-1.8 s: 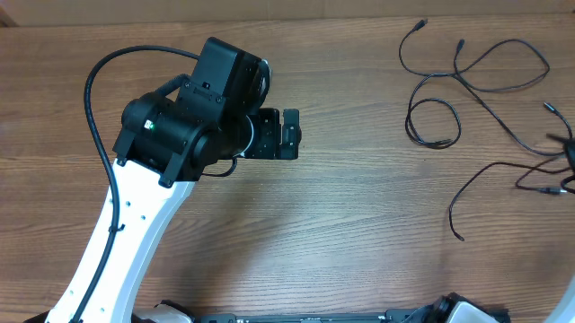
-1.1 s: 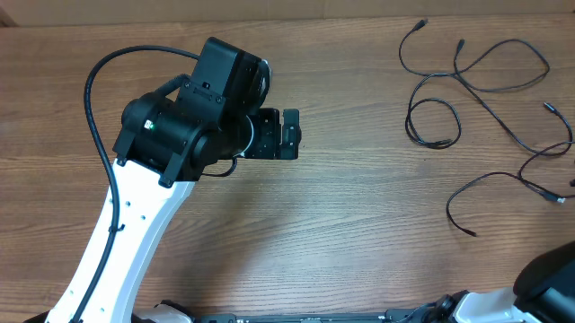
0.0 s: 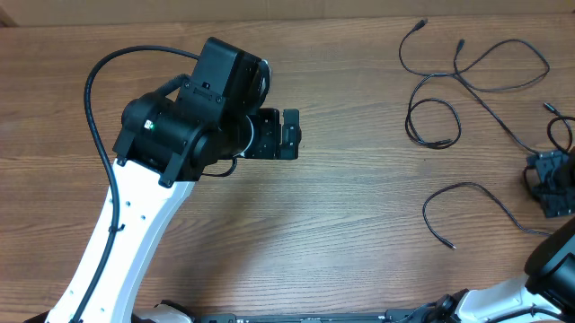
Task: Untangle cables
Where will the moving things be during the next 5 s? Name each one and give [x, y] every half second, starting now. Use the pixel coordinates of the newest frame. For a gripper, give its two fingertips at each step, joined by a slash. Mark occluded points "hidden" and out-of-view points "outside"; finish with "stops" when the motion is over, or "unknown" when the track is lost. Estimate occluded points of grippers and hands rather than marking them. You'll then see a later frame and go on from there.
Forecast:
robot's right gripper: [532, 172]/[546, 209] [541, 142]/[556, 172] [544, 154]/[554, 172] [549, 166]/[555, 177] [545, 147]/[564, 190] [471, 166]/[495, 206] [422, 182]/[446, 214] [429, 191]/[435, 200] [427, 181]/[436, 193] [429, 174]/[436, 181] [436, 158]/[450, 171]

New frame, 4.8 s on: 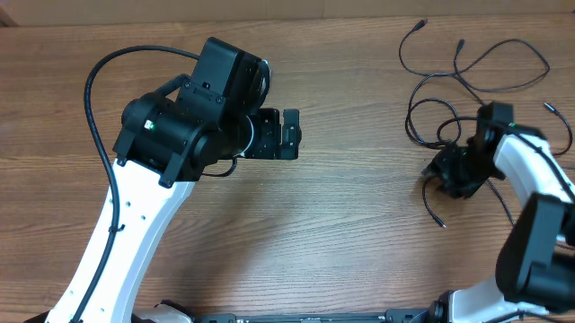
robot's right gripper: [425, 174]/[437, 187] [426, 165]/[443, 177] [395, 139]/[435, 153] [390, 159]/[430, 176] [386, 176]/[427, 194] [387, 182]/[428, 200] [420, 216]/[466, 233] [424, 223]/[469, 240] [431, 217]/[476, 236] [414, 198]/[459, 202] [421, 191]/[467, 189]

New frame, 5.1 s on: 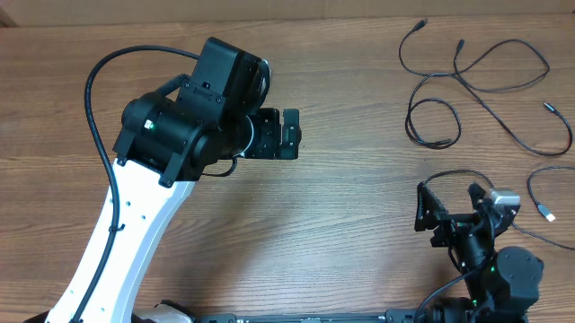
robot's right gripper: [421, 188]/[468, 186] [421, 181]/[469, 176] [414, 182]/[460, 177] [423, 181]/[472, 180] stops

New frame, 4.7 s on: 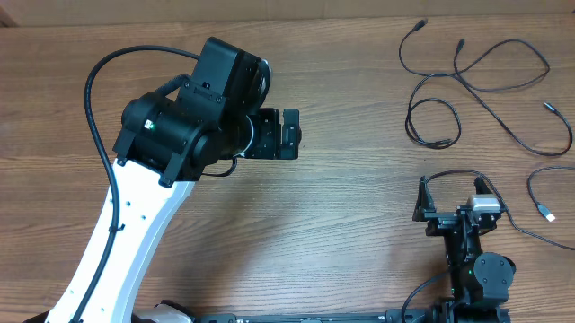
robot's left gripper: [246, 136]/[300, 136] [246, 136]/[300, 136] [246, 136]/[300, 136] [246, 137]/[299, 137] [236, 155]/[290, 155] [209, 162]/[266, 163] [169, 202]/[220, 191] [161, 219]/[208, 210] [150, 217]/[198, 210] [141, 216]/[191, 209] [136, 200]/[187, 195]

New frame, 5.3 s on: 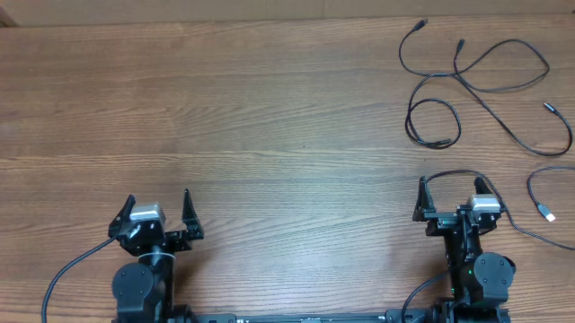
robot's left gripper: [134, 196]/[186, 191] [131, 195]/[180, 185] [118, 200]/[167, 185] [126, 196]/[177, 186] stops

